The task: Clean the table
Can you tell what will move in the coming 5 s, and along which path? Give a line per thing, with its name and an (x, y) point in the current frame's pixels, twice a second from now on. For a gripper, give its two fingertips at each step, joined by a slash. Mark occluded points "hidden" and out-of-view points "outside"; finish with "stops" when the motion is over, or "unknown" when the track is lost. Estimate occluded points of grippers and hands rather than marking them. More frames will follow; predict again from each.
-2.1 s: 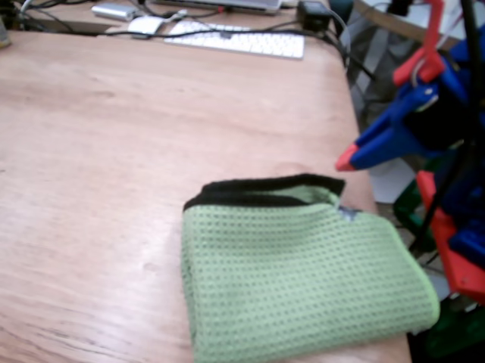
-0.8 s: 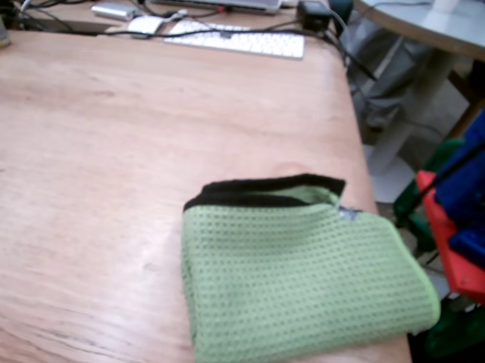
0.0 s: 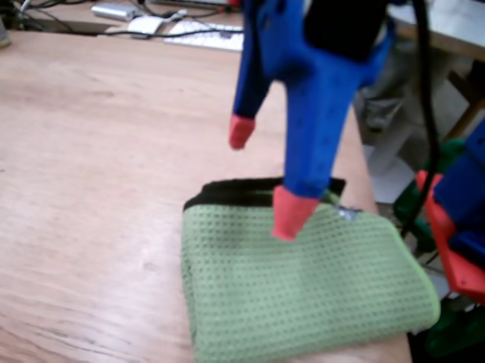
green folded cloth: (297, 268) (281, 247) (255, 204) (214, 127) (174, 50) (162, 54) (170, 113) (239, 110) (295, 73) (130, 65) (58, 62)
blue gripper with red tips: (284, 237)/(237, 147) (251, 233)/(232, 187) (230, 230)/(229, 212) outside outside outside (159, 126)/(164, 116) (232, 100)/(238, 92) (295, 57)/(303, 54) (124, 23)/(133, 21) (49, 12)/(59, 10)

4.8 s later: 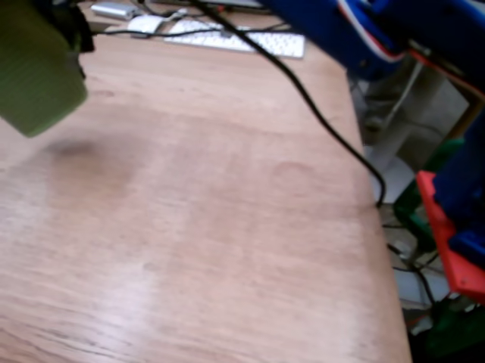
green folded cloth: (32, 61) (97, 63) (163, 66) (226, 66) (277, 57) (329, 47) (304, 160) (292, 235) (297, 251) (302, 267) (305, 272)
blue gripper with red tips: (21, 3)/(32, 2) (90, 24)/(99, 22) (159, 46)/(166, 41) (223, 60)/(229, 55) (270, 45)/(277, 41) (318, 31)/(324, 26) (282, 149)/(284, 131) (260, 227)/(261, 200) (261, 244)/(263, 215) (261, 260)/(264, 230) (260, 253)/(257, 210)

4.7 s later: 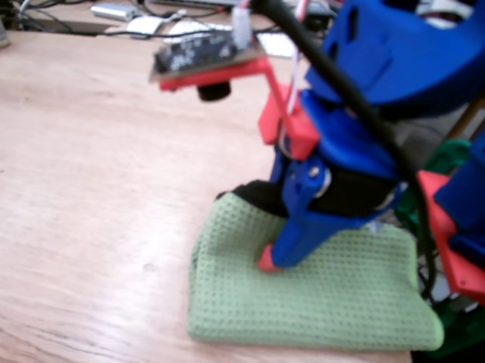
blue gripper with red tips: (261, 267)/(265, 236) (259, 244)/(252, 193) (256, 220)/(239, 151) (272, 204)/(255, 141) (300, 192)/(290, 152) (328, 180)/(325, 163) (339, 175)/(339, 167) stops

